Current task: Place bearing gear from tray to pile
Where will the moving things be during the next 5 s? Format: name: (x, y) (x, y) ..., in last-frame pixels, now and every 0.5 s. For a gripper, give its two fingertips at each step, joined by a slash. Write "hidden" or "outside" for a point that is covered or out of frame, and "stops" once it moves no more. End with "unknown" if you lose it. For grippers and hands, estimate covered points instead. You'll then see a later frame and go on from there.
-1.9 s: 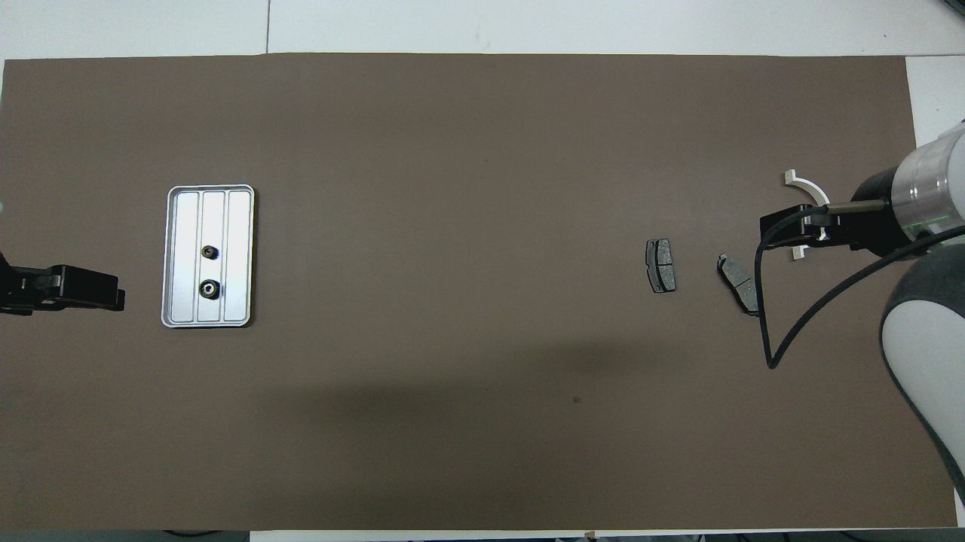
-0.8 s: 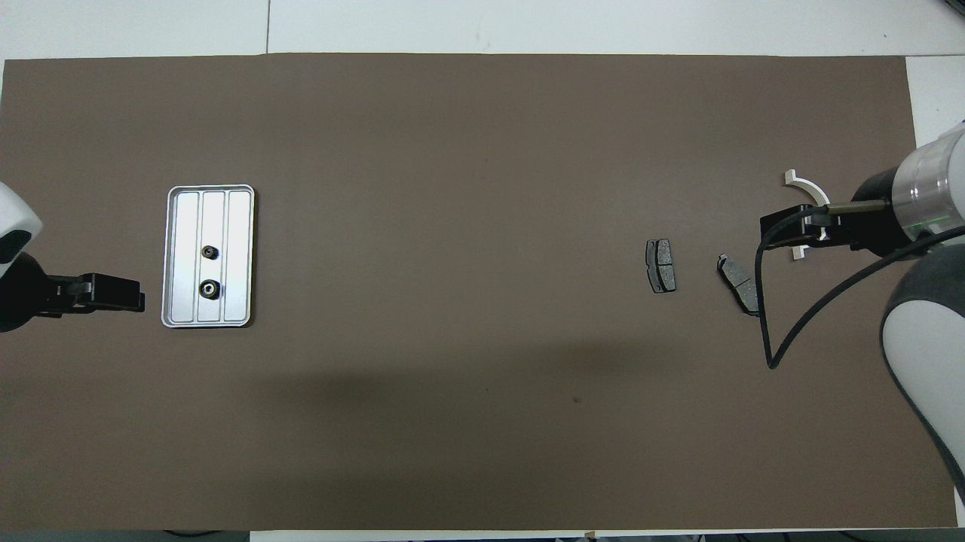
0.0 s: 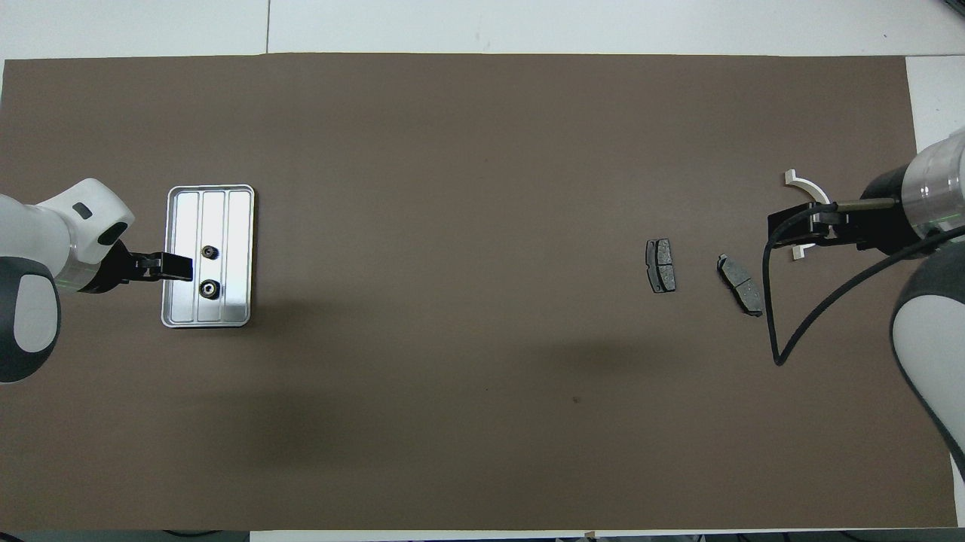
large black bearing gear: (210, 289) (210, 289) (210, 289) hidden hidden hidden hidden (210, 289) (190, 256) hidden hidden
robot's left gripper: (184, 271)/(124, 274) (197, 270)/(141, 272) (209, 270)/(155, 272) (222, 287)/(170, 288) (222, 287)/(175, 288) (228, 286)/(180, 286) (230, 291)/(183, 291) (218, 289)/(199, 289) (200, 265)/(179, 266) (347, 248)/(324, 252) (449, 256)/(430, 261)
robot's right gripper: (857, 240)/(774, 238) (859, 239)/(776, 238) (845, 232)/(765, 230) (770, 217)/(707, 215) (740, 206)/(684, 204) stops

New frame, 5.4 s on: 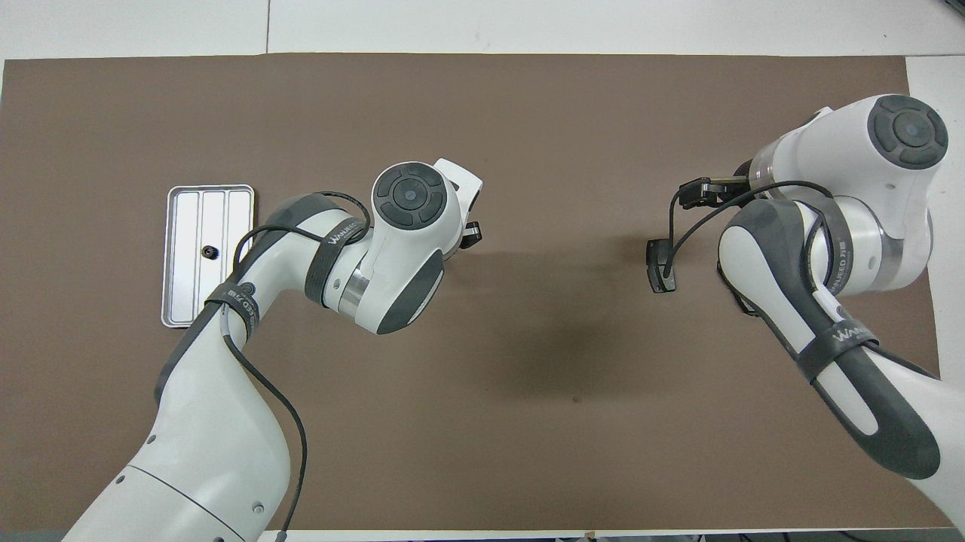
robot's left gripper: (446, 245)/(427, 250) (446, 254)/(428, 259) (446, 257)/(427, 262) (398, 227)/(342, 239) (209, 207)/(148, 212) (206, 228)/(151, 232) (215, 239)/(162, 243) (220, 240)/(168, 244) (226, 252)/(179, 255) (220, 253)/(197, 254) (203, 243)/(189, 243)
robot's right gripper: (743, 205)/(687, 202) (747, 206)/(690, 203) (746, 207)/(689, 204) (740, 208)/(684, 206) (629, 244)/(573, 230) (534, 298)/(477, 278) (486, 285)/(435, 263) (472, 259)/(425, 237) (467, 253)/(420, 231) (461, 267)/(415, 246) (458, 271)/(421, 255)

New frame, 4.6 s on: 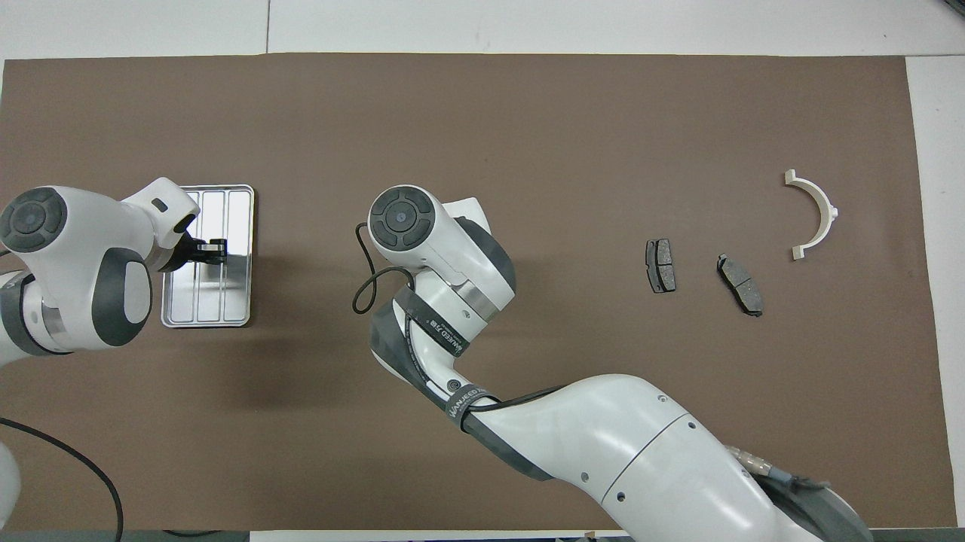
small black bearing gear: (210, 251) hidden hidden hidden hidden hidden hidden hidden (433, 248) hidden hidden
robot's left gripper: (216, 252)/(203, 253) (189, 228)/(175, 229) (264, 209)/(249, 212) (299, 218)/(284, 222) (430, 252)/(417, 256) (435, 243)/(423, 247) (439, 249)/(427, 253) (432, 235)/(390, 247) (279, 177)/(211, 198) (13, 196)/outside (98, 252)/(17, 264)
robot's right gripper: (463, 271)/(417, 251) (452, 268)/(427, 257) (456, 266)/(439, 258) (619, 172)/(596, 170) (705, 153)/(685, 156) (710, 165)/(691, 168) (720, 163)/(679, 169) (692, 172)/(632, 174) (556, 240)/(501, 217) (478, 265)/(434, 235) (462, 272)/(418, 245)

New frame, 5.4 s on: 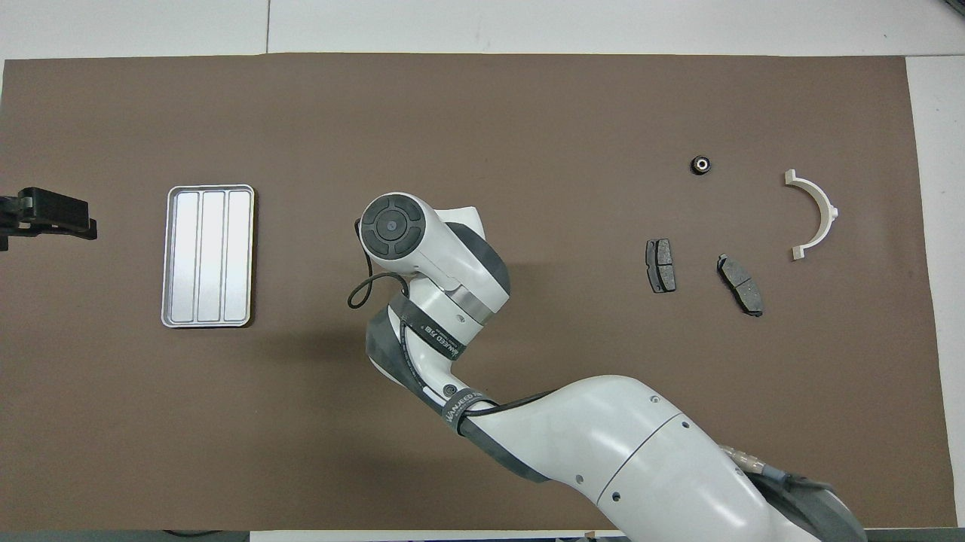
robot's left gripper: (85, 229)/(1, 240) (89, 237)/(5, 248) (91, 232)/(8, 242) (108, 240)/(27, 249) (112, 265)/(31, 274) stops
robot's right gripper: (457, 270)/(417, 247) (447, 255)/(429, 243) (447, 252)/(436, 246) (619, 167)/(604, 165) (677, 162)/(664, 162) (663, 167)/(650, 167) (665, 170)/(644, 170) (685, 164)/(633, 165) (708, 157)/(652, 157) (736, 162)/(676, 165) (826, 205)/(755, 218)

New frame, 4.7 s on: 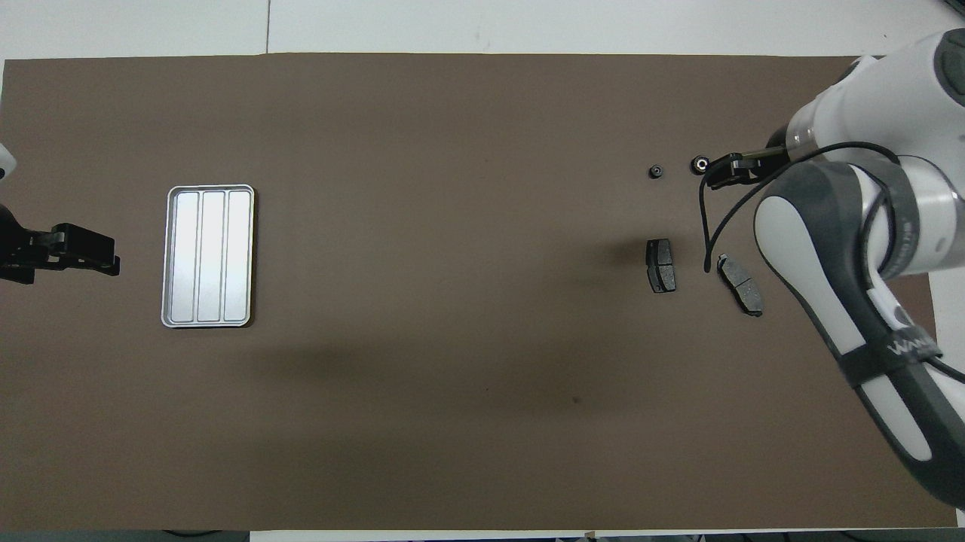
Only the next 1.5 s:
robot's right gripper: (778, 176)/(715, 182) (857, 236)/(779, 250) (889, 263)/(802, 271) (891, 269)/(804, 277)

